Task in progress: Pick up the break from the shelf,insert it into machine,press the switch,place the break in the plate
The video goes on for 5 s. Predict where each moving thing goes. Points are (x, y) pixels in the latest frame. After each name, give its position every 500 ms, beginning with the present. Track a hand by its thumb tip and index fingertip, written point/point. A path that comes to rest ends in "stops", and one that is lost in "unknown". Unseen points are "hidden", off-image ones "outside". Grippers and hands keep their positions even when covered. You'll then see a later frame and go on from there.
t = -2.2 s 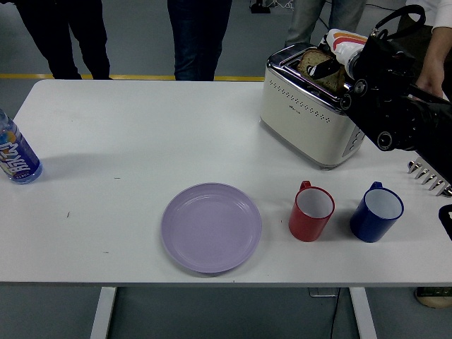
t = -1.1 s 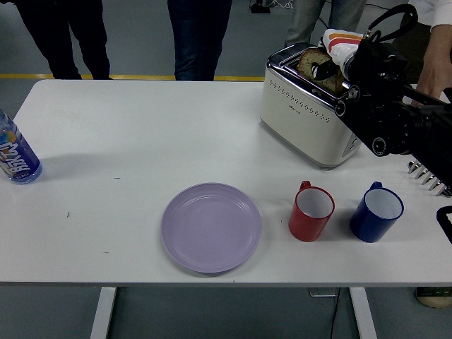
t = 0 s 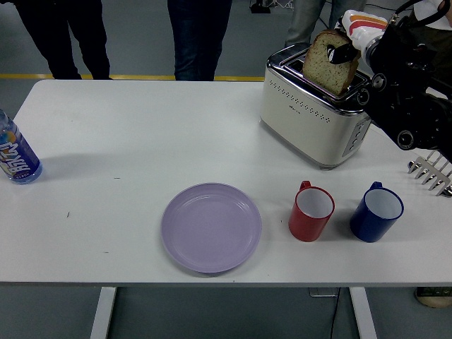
slice of bread: (328, 65) (333, 54) (343, 35) (341, 31) (332, 36) (326, 41) (320, 45) (311, 52) (301, 60) (292, 70) (281, 85)
white and black robot hand: (329, 47)/(332, 40) (335, 29)/(338, 23) (341, 8)/(345, 2) (340, 3)/(344, 0) (330, 9)/(335, 2) (324, 14)/(329, 6) (317, 18)/(321, 10) (307, 26)/(312, 16) (297, 34)/(302, 24) (286, 45)/(291, 34) (274, 61)/(279, 49)

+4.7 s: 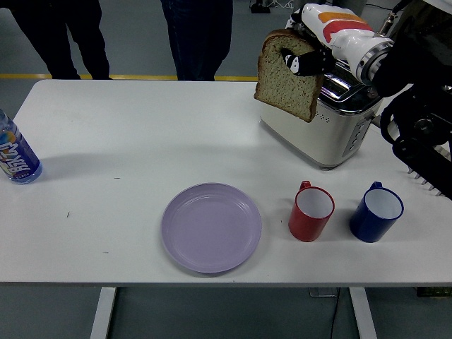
slice of bread: (289, 75) (276, 93) (270, 108) (263, 119) (248, 135) (239, 151) (229, 170) (216, 189) (207, 199) (204, 205) (202, 213)
white and black robot hand: (282, 50)/(287, 39) (268, 69)/(273, 57) (261, 85)/(266, 73) (254, 97)/(258, 83) (240, 112)/(244, 99) (231, 127)/(235, 113) (221, 145)/(225, 131) (209, 163)/(213, 149) (200, 173)/(204, 159) (198, 179)/(201, 165) (196, 187)/(200, 173)

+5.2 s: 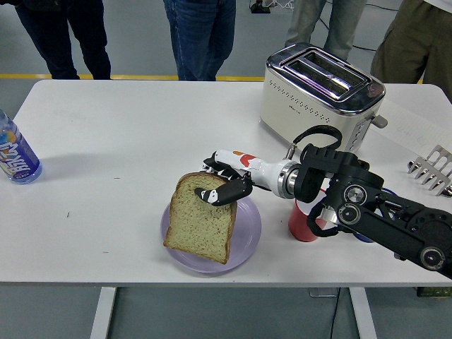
slice of bread: (201, 218) (196, 220) (194, 224) (193, 225) (196, 225) (198, 226) (197, 225) (195, 222) (194, 220) (196, 222) (198, 224)
white and black robot hand: (196, 191)/(200, 177) (191, 193)/(196, 180) (189, 196)/(195, 183) (189, 198)/(196, 185) (194, 198)/(200, 185) (196, 198)/(202, 185) (196, 199)/(202, 185) (197, 197)/(200, 180) (199, 195)/(197, 176) (201, 189)/(196, 171) (201, 179)/(197, 158)

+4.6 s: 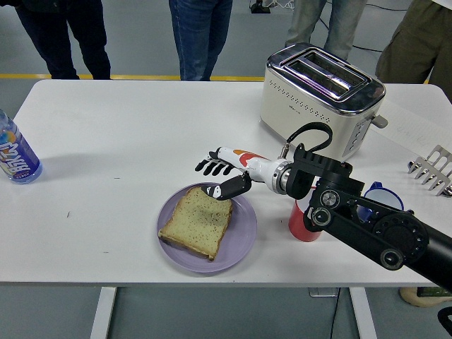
white and black robot hand: (202, 188)/(196, 169) (201, 177)/(198, 155) (193, 153)/(190, 131) (211, 109)/(201, 85) (257, 66)/(236, 35) (311, 41)/(290, 11) (370, 8)/(355, 0) (400, 9)/(389, 0) outside outside outside

